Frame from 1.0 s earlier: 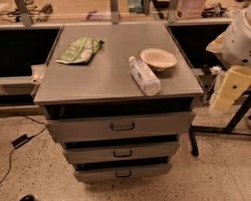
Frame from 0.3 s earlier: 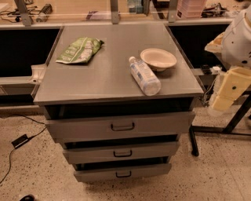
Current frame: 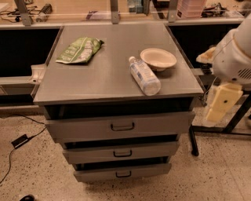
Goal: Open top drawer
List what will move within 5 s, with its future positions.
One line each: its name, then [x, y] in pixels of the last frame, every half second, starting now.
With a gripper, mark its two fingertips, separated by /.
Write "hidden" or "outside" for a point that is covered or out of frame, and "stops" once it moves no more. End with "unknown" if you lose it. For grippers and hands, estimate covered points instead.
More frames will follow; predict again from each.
grey drawer with black handle: [120, 119] [120, 119] [120, 119] [120, 119] [120, 119] [120, 119] [120, 119] [120, 120] [120, 122] [121, 126] [121, 128]
robot gripper with yellow fingers: [197, 59]/[208, 124] [187, 86]/[197, 147] [178, 109]/[195, 164] [170, 113]/[189, 164] [162, 117]/[183, 165] [157, 113]/[176, 158] [154, 111]/[168, 148] [155, 112]/[166, 145] [156, 116]/[167, 147] [158, 121]/[167, 147] [158, 117]/[172, 152]

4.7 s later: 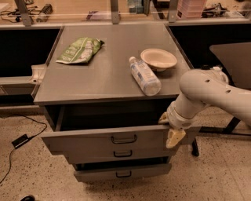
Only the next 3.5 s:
grey drawer with black handle: [121, 127] [121, 129] [122, 130] [122, 132] [122, 137] [124, 153] [124, 156] [124, 157]
robot gripper with yellow fingers: [159, 122]/[168, 147] [158, 115]/[174, 154] [156, 119]/[174, 159] [156, 130]/[173, 165] [160, 142]/[175, 174] [172, 169]/[184, 192] [169, 157]/[192, 198] [166, 145]/[197, 199]

